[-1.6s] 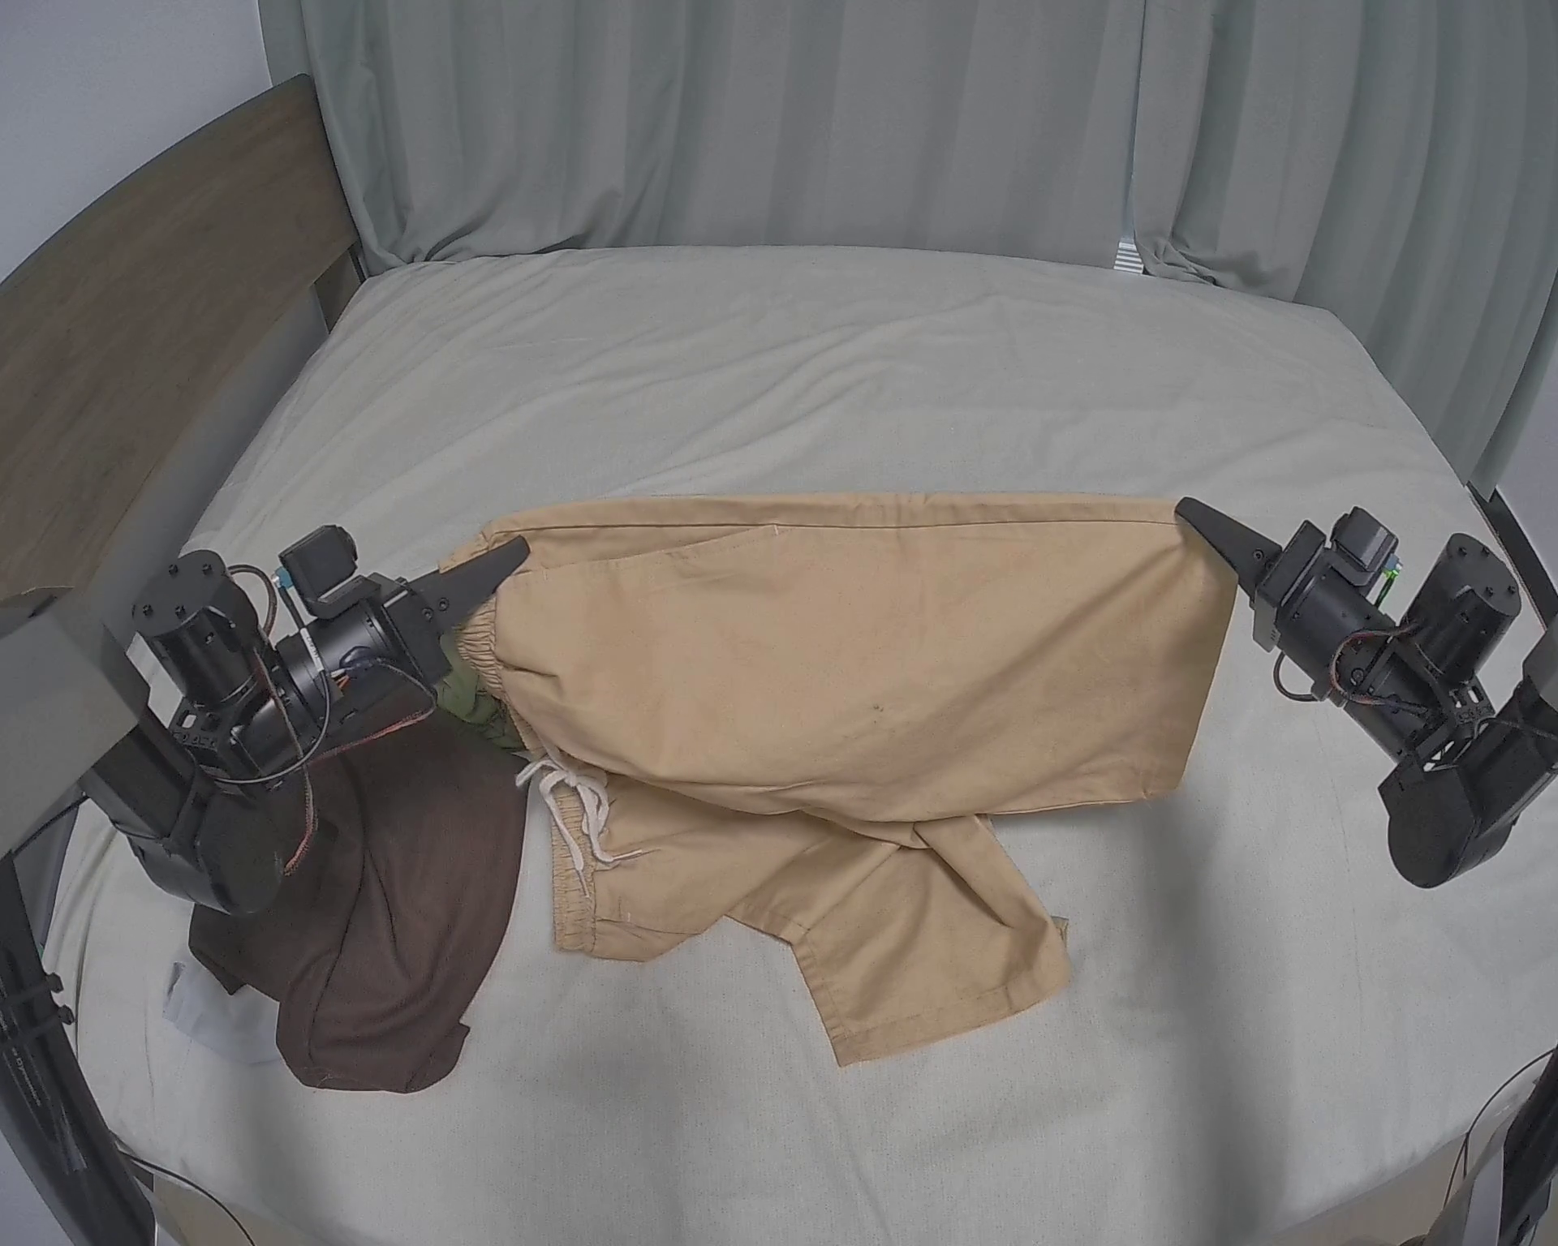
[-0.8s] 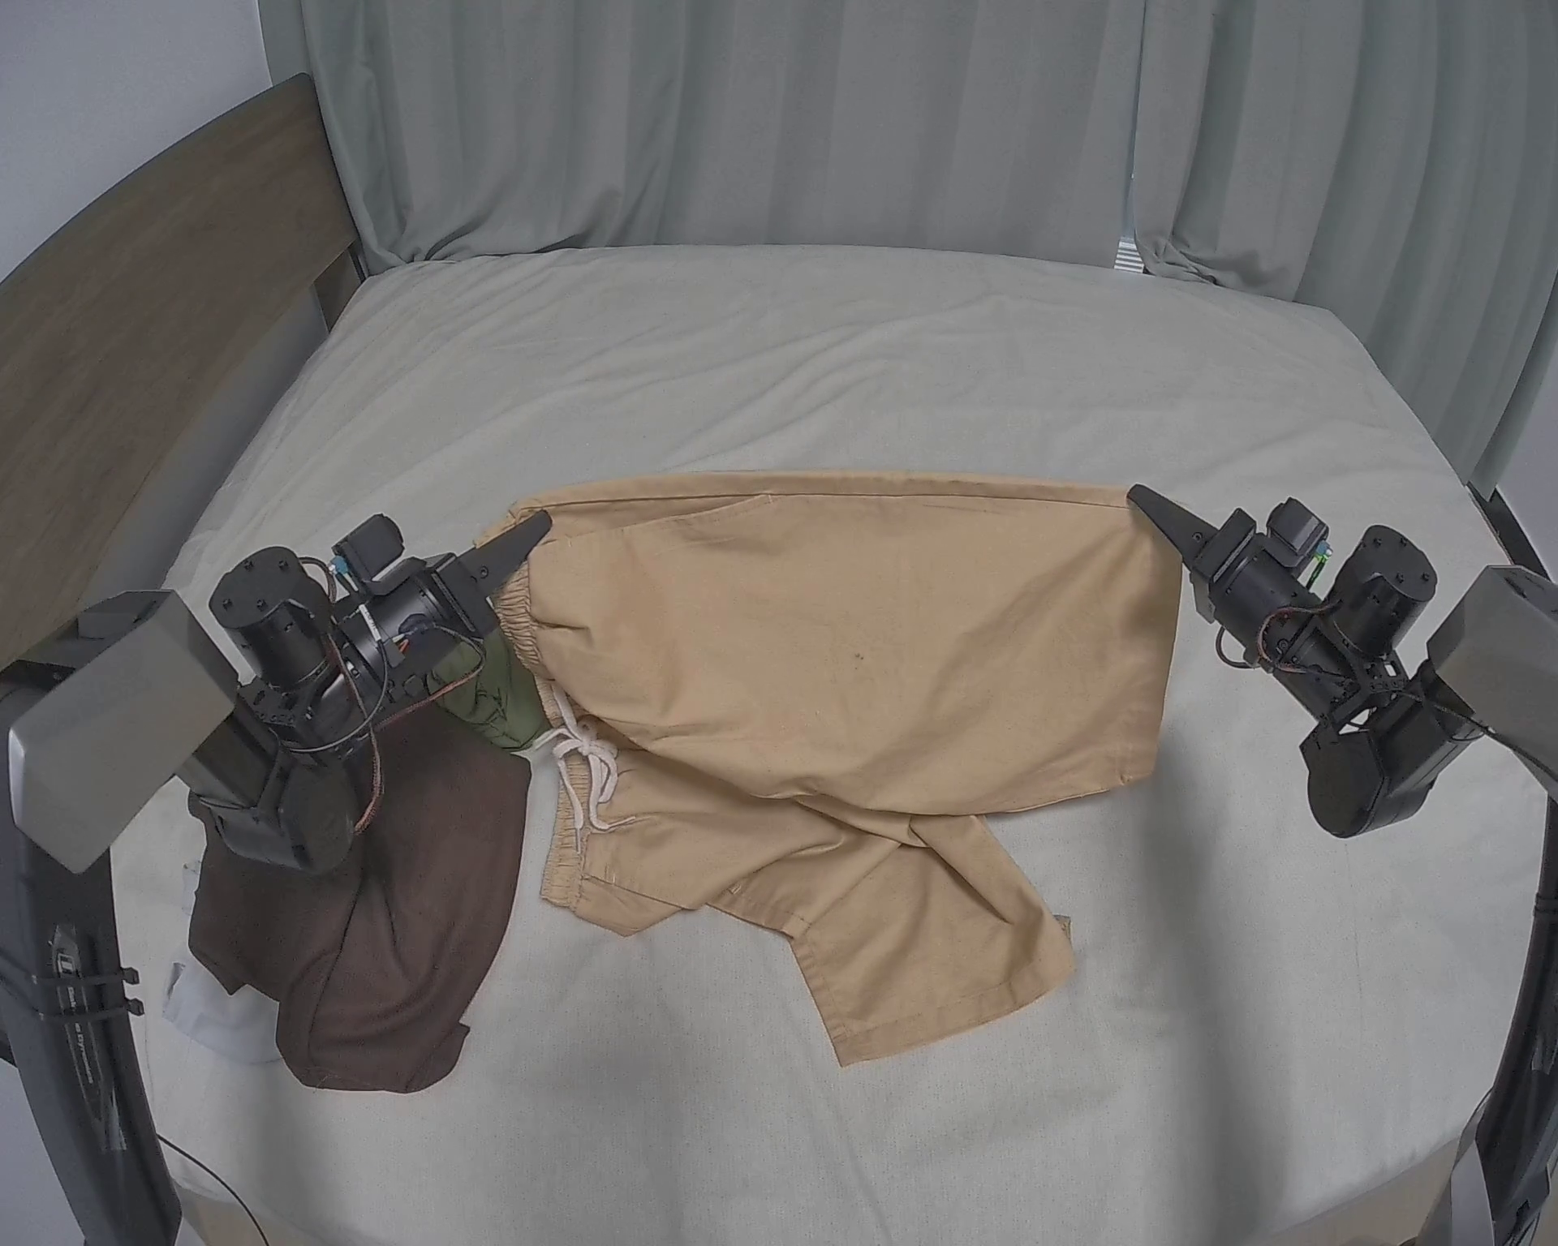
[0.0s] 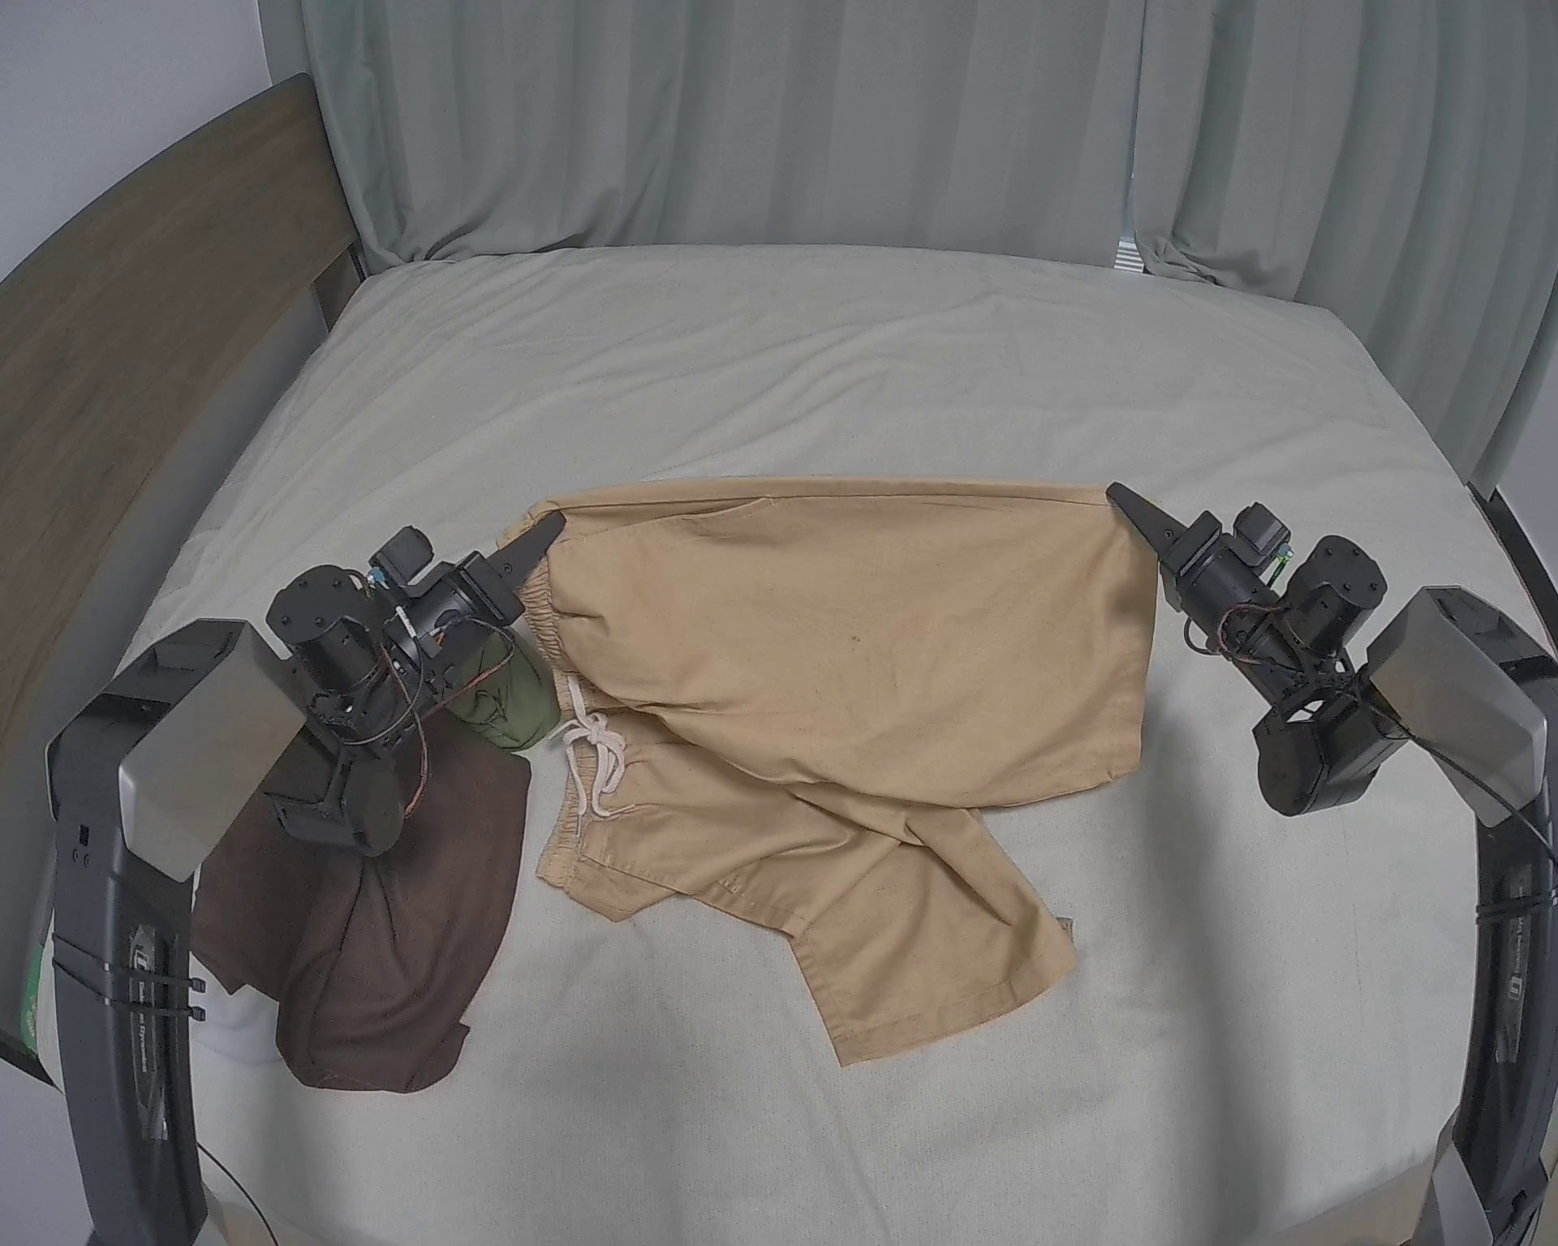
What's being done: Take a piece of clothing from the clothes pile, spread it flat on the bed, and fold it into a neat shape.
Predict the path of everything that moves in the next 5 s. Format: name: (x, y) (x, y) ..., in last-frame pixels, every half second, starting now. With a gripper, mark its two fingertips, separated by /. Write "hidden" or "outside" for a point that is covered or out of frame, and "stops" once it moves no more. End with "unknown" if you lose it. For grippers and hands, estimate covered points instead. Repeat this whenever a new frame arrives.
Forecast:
tan drawstring shorts: (823, 715) (823, 747) (823, 764) stops
robot's left gripper: (548, 519)/(550, 518) (539, 532)/(570, 508) (532, 564)/(566, 529) (494, 627)/(542, 601) (486, 668)/(542, 668) stops
robot's right gripper: (1122, 487)/(1123, 489) (1112, 478)/(1119, 498) (1107, 510)/(1128, 556) (1111, 588)/(1136, 643) (1108, 750)/(1142, 797) (1076, 869)/(1121, 911) (1067, 893)/(1110, 947) (1049, 891)/(1096, 949) (1043, 889)/(1087, 950) (1038, 874)/(1081, 941) (1040, 889)/(1062, 928)

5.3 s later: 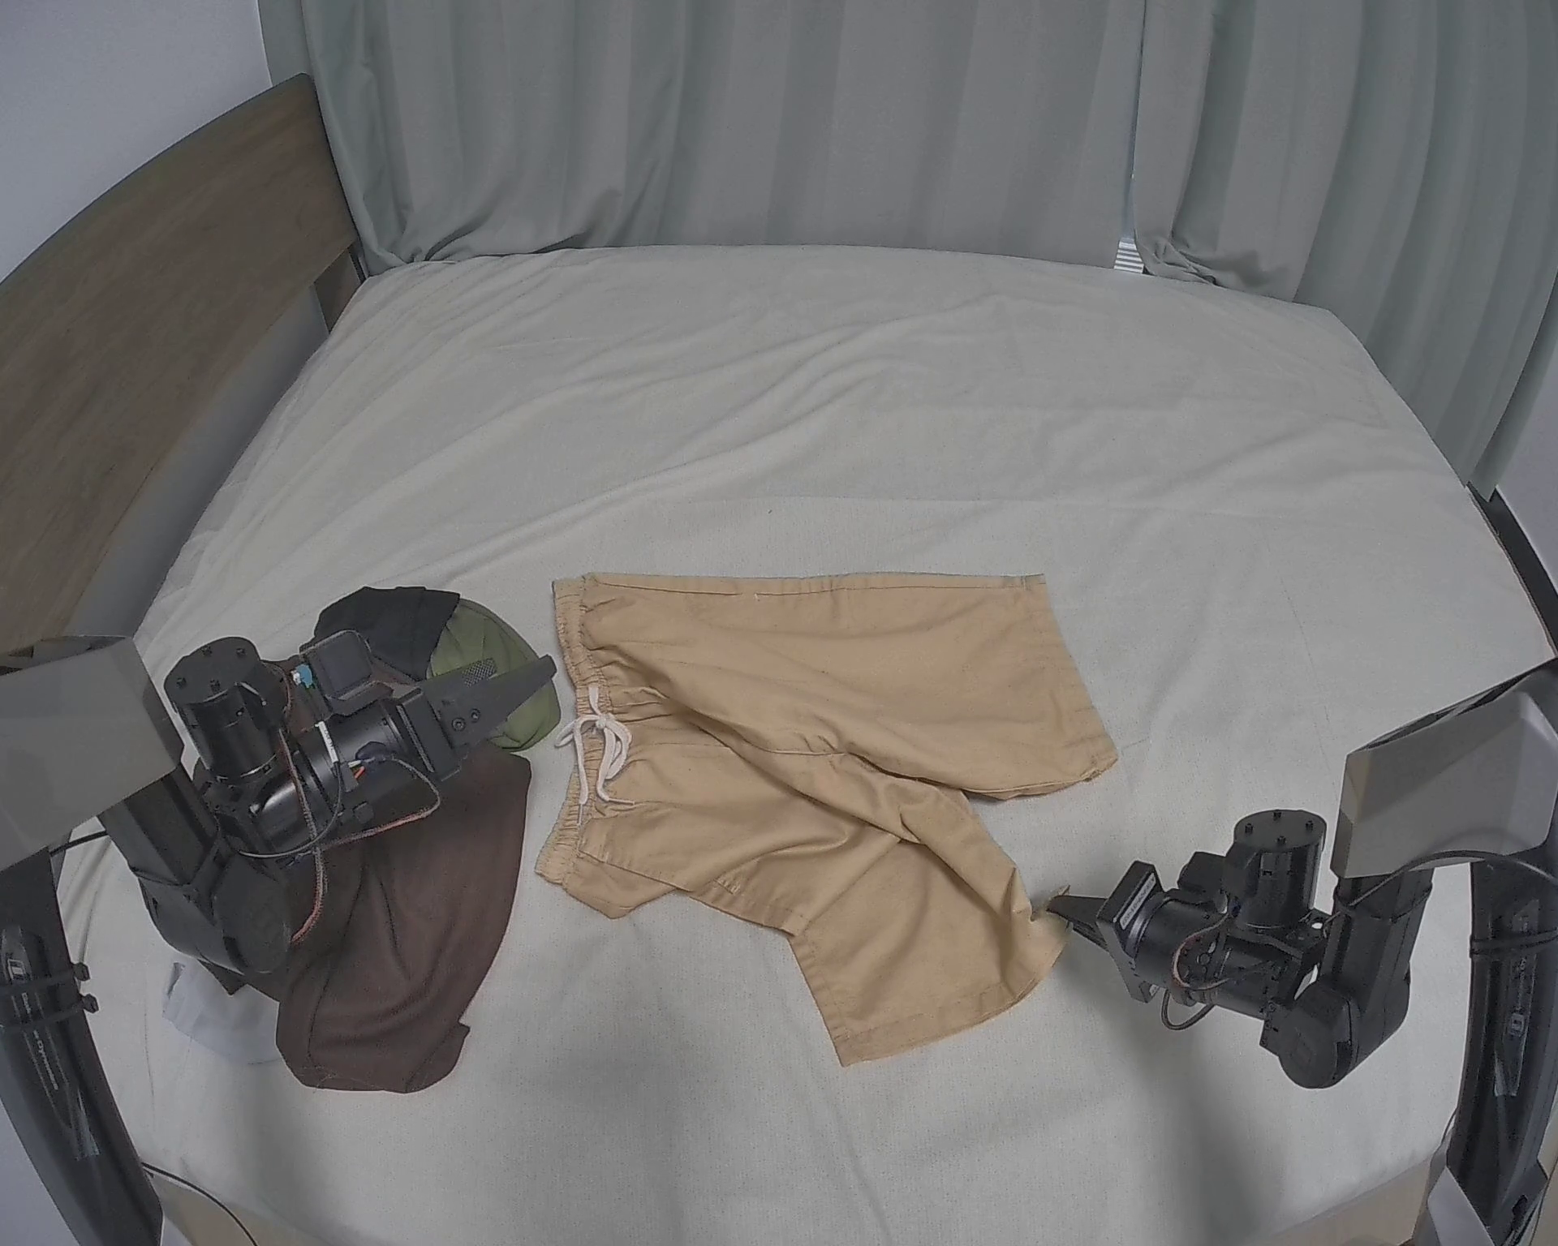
robot's left gripper: (491, 662)/(546, 665) (492, 665)/(547, 668) (494, 666)/(548, 670) (492, 666)/(544, 671) (496, 671)/(544, 679) (487, 679)/(535, 687) (491, 713)/(537, 725) (501, 761)/(547, 771) (515, 800)/(563, 805) (533, 835)/(587, 834) (552, 854)/(601, 854)
robot's right gripper: (1055, 898)/(1057, 902) (1103, 812)/(1104, 816) (1126, 768)/(1128, 771) (1130, 737)/(1132, 740) (1127, 751)/(1129, 753) (1111, 678)/(1153, 736) (1066, 692)/(1101, 740) (1055, 719)/(1091, 752) stops

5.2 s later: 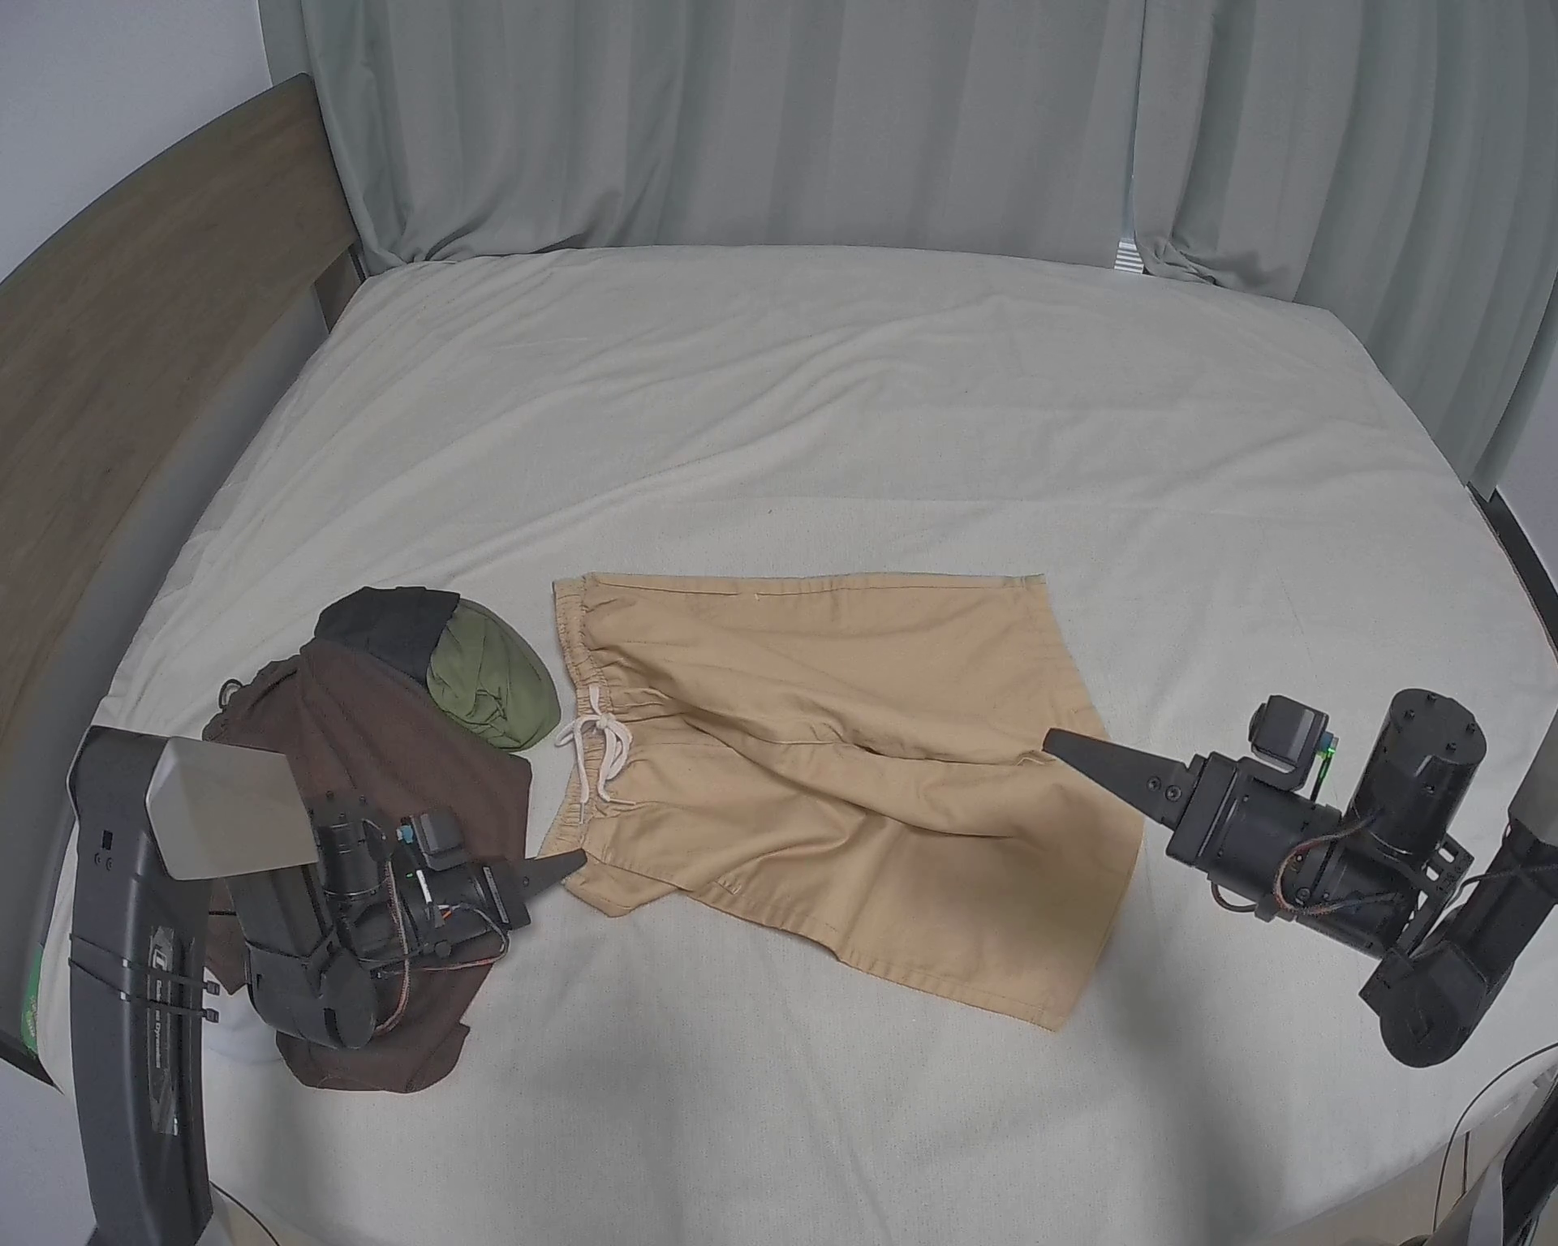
tan drawstring shorts: (847, 767) (847, 767) (847, 767) (847, 767) (847, 767) (847, 767) (847, 767) (847, 767) (847, 767) (847, 771) (830, 825)
robot's left gripper: (571, 854)/(582, 854) (573, 853)/(577, 853) (571, 853)/(576, 853) (570, 852)/(575, 852) (569, 849)/(573, 849) (568, 847)/(573, 847) (568, 846)/(573, 846) (568, 842)/(572, 842) (567, 841)/(571, 841) (556, 836)/(561, 836) (510, 916)/(515, 917)
robot's right gripper: (1055, 731)/(1095, 758) (1083, 805)/(1126, 789) (1106, 804)/(1152, 786) (1105, 808)/(1151, 791) (1057, 883)/(1114, 870) (1039, 947)/(1105, 943) (1032, 982)/(1101, 984) (1015, 983)/(1085, 992) (1034, 989)/(1038, 990) (1058, 1000)/(1062, 1001) (1082, 1032)/(1085, 1032)

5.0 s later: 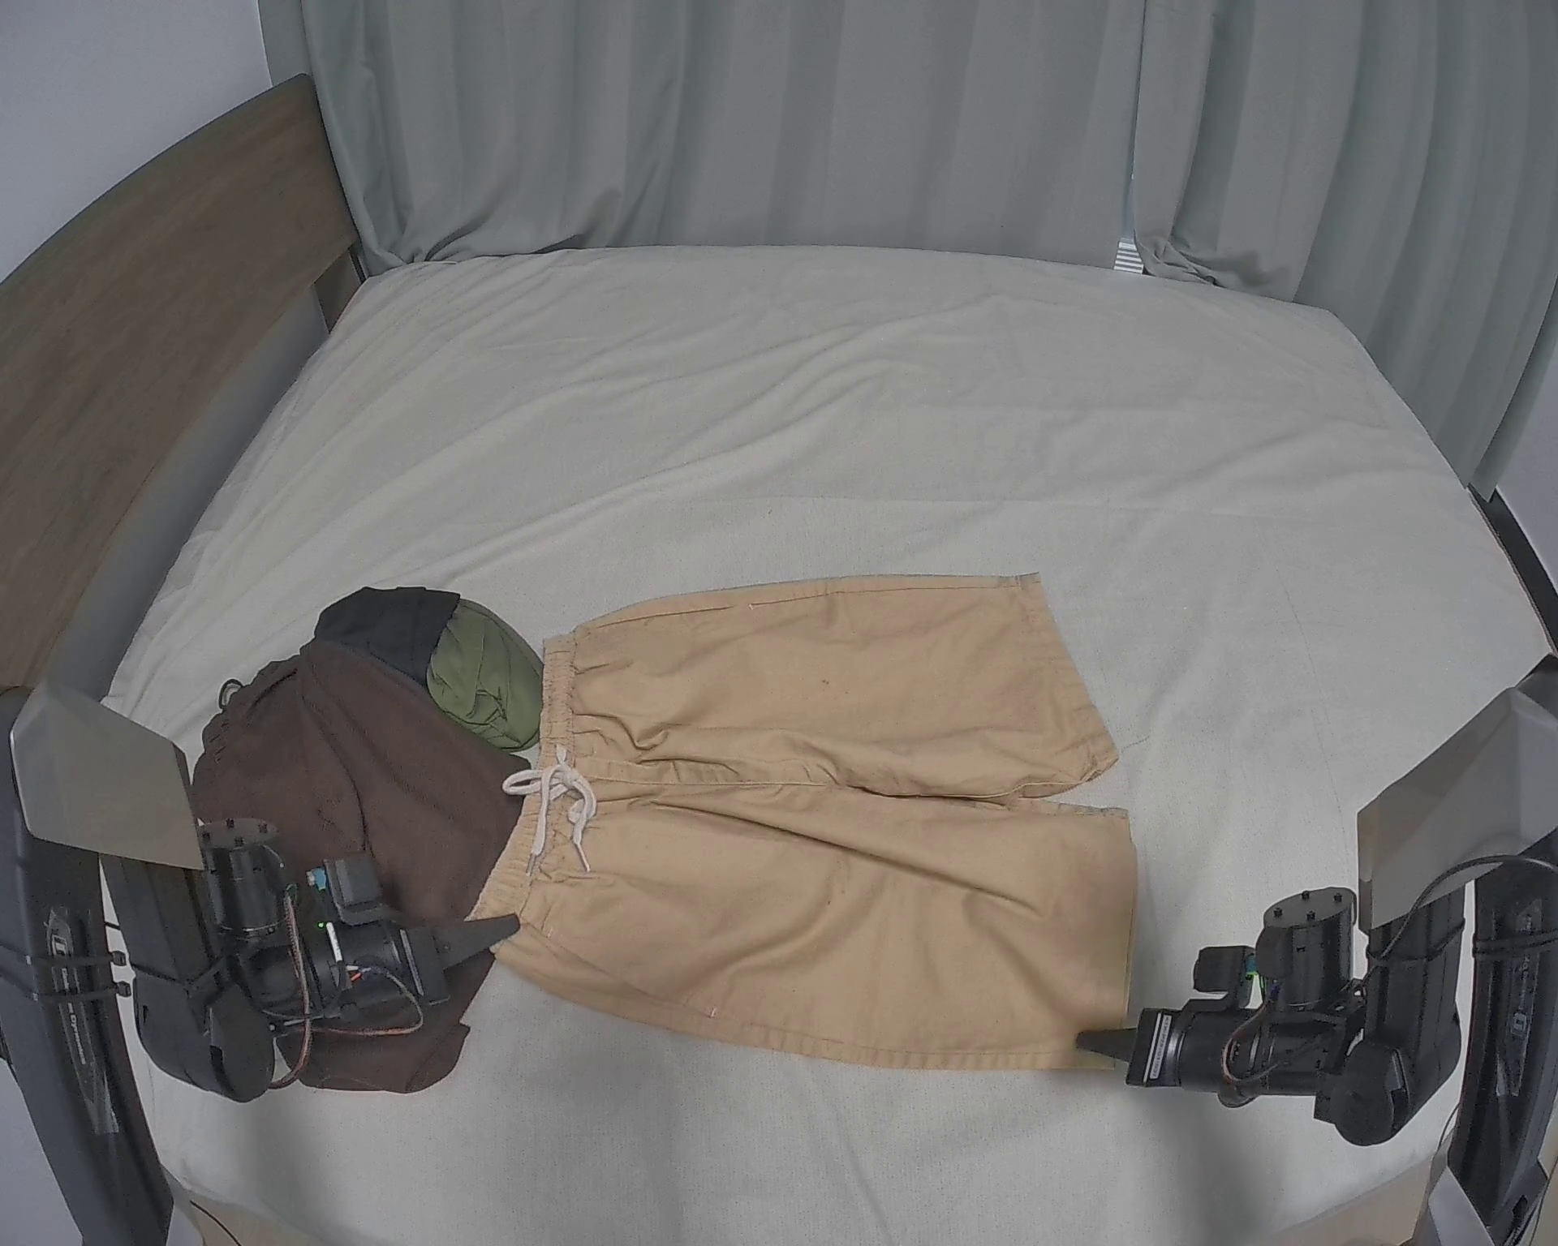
tan drawstring shorts: (830, 825) (830, 837) (830, 847) (830, 847) (830, 847) (830, 847) (828, 857) (826, 877) (825, 873) (828, 860) (832, 847)
robot's left gripper: (510, 916)/(515, 917) (504, 973)/(509, 975) (490, 982)/(548, 1006) (504, 978)/(539, 992) (519, 984)/(524, 986) (519, 984)/(524, 985) (514, 1015)/(519, 1017) (504, 1038)/(508, 1040) (500, 1033)/(505, 1036) (511, 971)/(515, 973) (529, 909)/(534, 910)
robot's right gripper: (1082, 1032)/(1085, 1032) (1104, 1051)/(1108, 1051) (1067, 1053)/(1141, 1050) (1065, 1049)/(1139, 1047) (1052, 1062)/(1127, 1056) (1088, 1066)/(1093, 1065) (1092, 1068)/(1097, 1067) (1111, 1095)/(1116, 1094) (1120, 1049)/(1124, 1048) (1121, 988)/(1125, 988) (1123, 971)/(1127, 971)

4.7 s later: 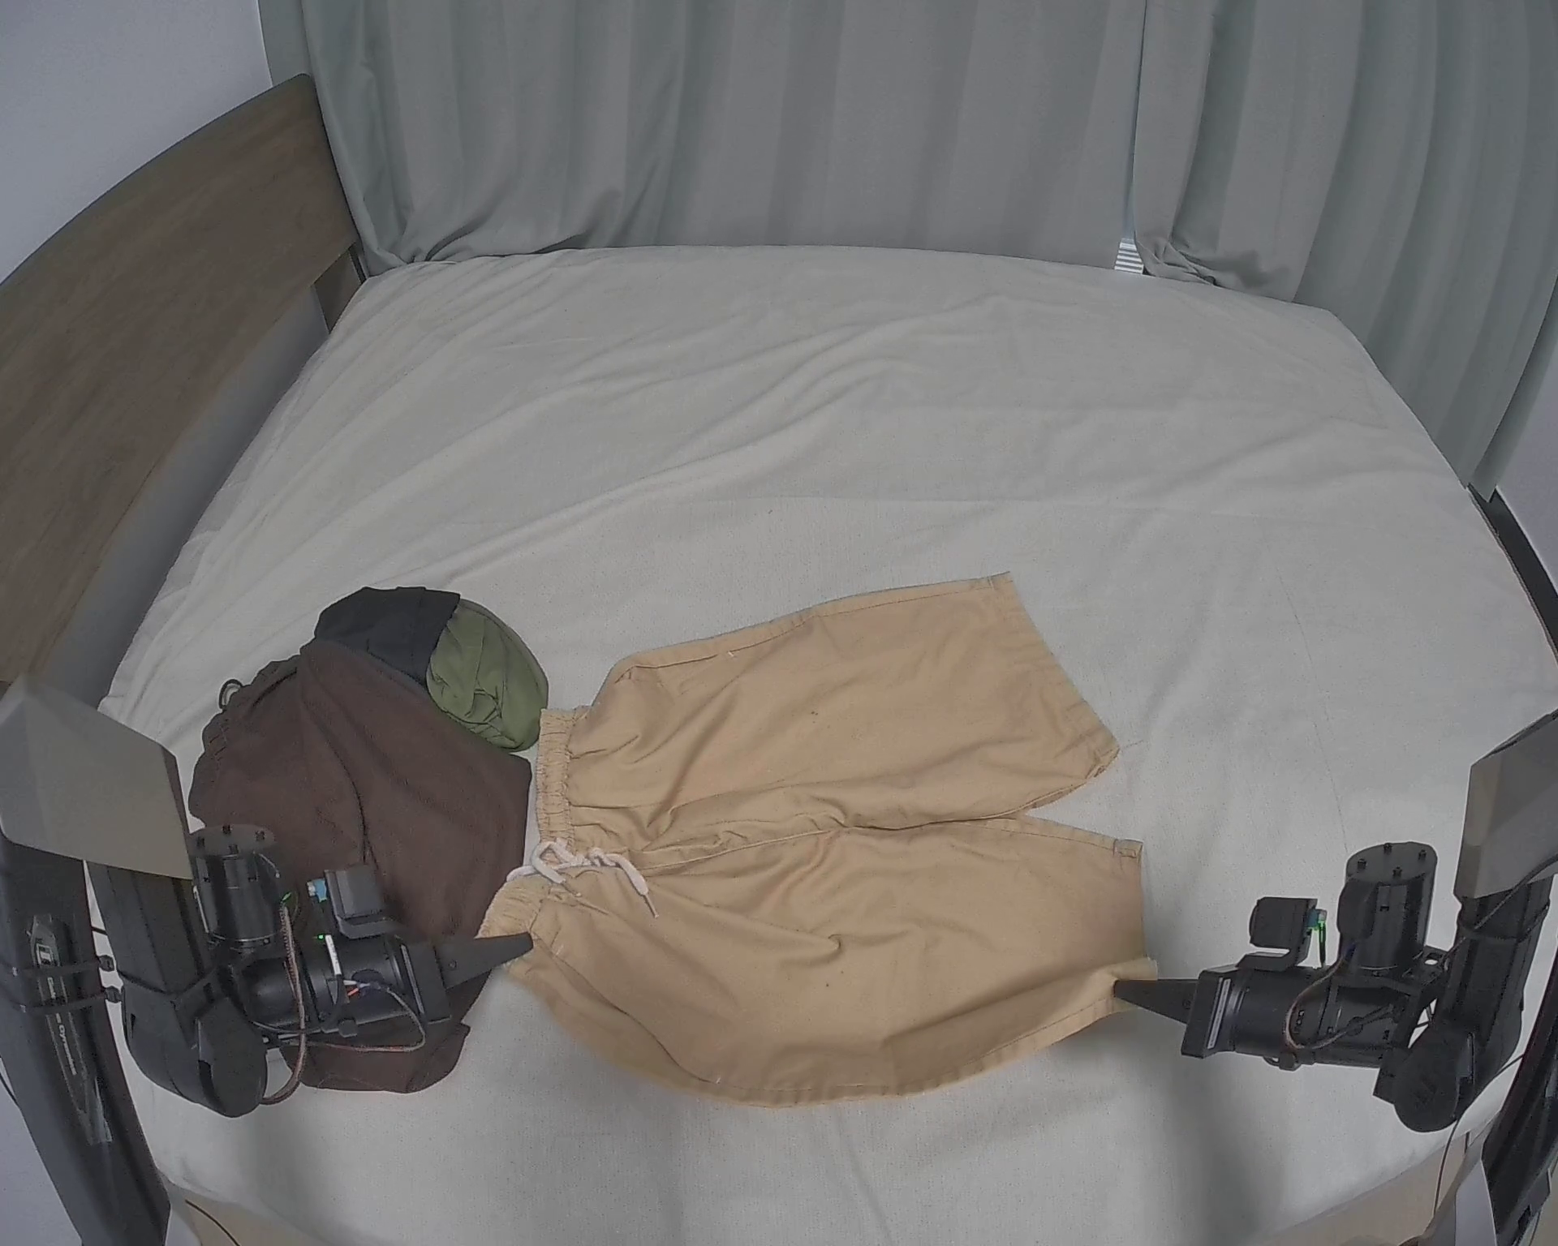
tan drawstring shorts: (830, 854) (833, 842) (830, 820) (833, 796) (840, 771) (847, 750) (847, 740) (845, 730) (847, 720) stops
robot's left gripper: (521, 941)/(525, 942) (532, 902)/(536, 903) (532, 868)/(537, 868) (534, 848)/(539, 848) (529, 820)/(533, 819) (524, 791)/(528, 789) (516, 760)/(520, 757) (509, 739)/(513, 736) (504, 722)/(508, 719) (516, 714)/(520, 711) (532, 707)/(535, 704)
robot's right gripper: (1121, 983)/(1125, 982) (1126, 963)/(1129, 963) (1136, 920)/(1140, 920) (1144, 858)/(1147, 858) (1152, 772)/(1155, 773) (1160, 681)/(1163, 683) (1144, 616)/(1146, 618) (1127, 572)/(1130, 575) (1112, 542)/(1114, 544) (1086, 541)/(1089, 543) (1067, 537)/(1070, 540)

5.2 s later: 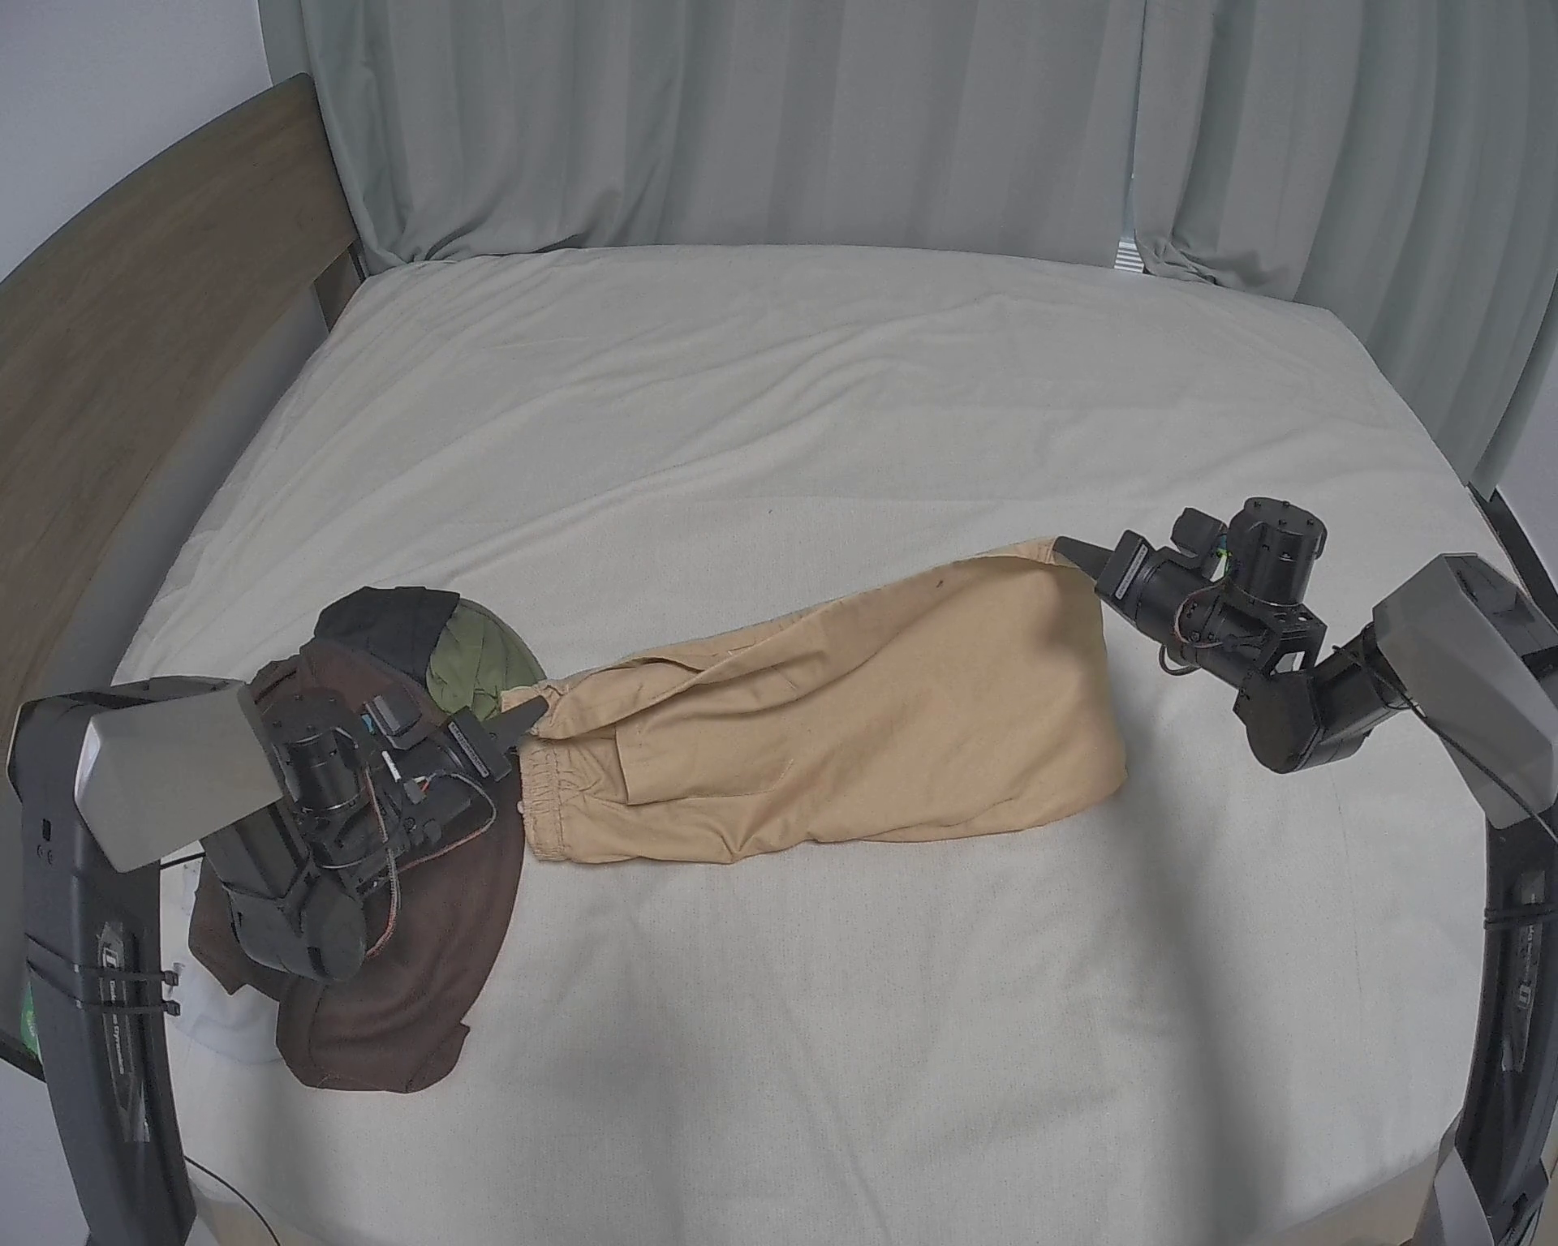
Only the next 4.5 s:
robot's left gripper: (536, 705)/(540, 702) (526, 704)/(559, 677) (504, 689)/(552, 648) (496, 688)/(552, 657) (494, 709)/(563, 700) (499, 717)/(569, 710) stops
robot's right gripper: (1063, 539)/(1066, 542) (1053, 528)/(1067, 540) (1032, 547)/(1085, 588) (1051, 647)/(1103, 683) (1029, 738)/(1085, 771) (1001, 794)/(1059, 824) (976, 815)/(1038, 843) (956, 786)/(1015, 820) (953, 769)/(1007, 807) (978, 797)/(982, 800)

